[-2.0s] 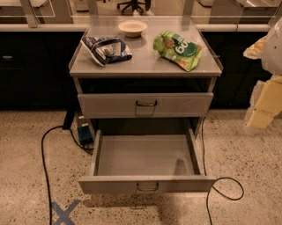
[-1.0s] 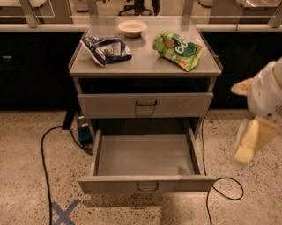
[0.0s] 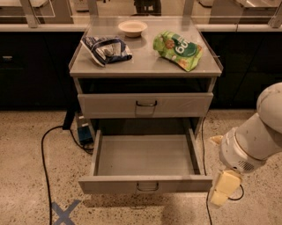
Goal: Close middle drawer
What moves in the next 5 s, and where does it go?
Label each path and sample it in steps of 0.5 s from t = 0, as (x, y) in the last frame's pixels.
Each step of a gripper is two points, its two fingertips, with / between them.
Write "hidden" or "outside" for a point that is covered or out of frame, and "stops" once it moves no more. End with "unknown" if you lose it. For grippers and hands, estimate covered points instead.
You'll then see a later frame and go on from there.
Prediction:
gray drawer with metal handle: (146, 159) (146, 159) (146, 159) (146, 159) (146, 159) (146, 159) (146, 159) (146, 159) (146, 159) (146, 156) (145, 152)
robot gripper with yellow fingers: (210, 139)/(214, 206) (195, 157)/(198, 218) (176, 174)/(181, 223) (163, 184)/(171, 223) (160, 186)/(167, 223) (154, 188)/(159, 223) (144, 188)/(145, 223) (148, 186)/(146, 223) (150, 184)/(145, 223) (148, 177)/(143, 216) (150, 168)/(142, 207)

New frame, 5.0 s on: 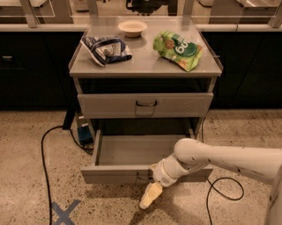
gray drawer with metal handle: (145, 152) (145, 150) (145, 149) (145, 145) (145, 142) (145, 140) (144, 137) (144, 133) (144, 131) stops
robot gripper with yellow fingers: (150, 168)/(142, 207) (154, 168)/(146, 205) (159, 169)/(150, 202) (159, 165)/(150, 197) (156, 160)/(147, 191) (156, 158)/(146, 187) (155, 154)/(144, 181) (154, 148)/(142, 175) (153, 145)/(140, 170) (153, 143)/(140, 167) (155, 143)/(142, 168)

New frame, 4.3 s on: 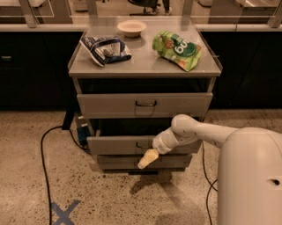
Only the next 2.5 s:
robot gripper with yellow fingers: (152, 142)/(140, 167) (154, 143)/(141, 168) (156, 144)/(143, 169) (158, 147)/(145, 172) (158, 149)/(144, 172) (157, 145)/(143, 167)

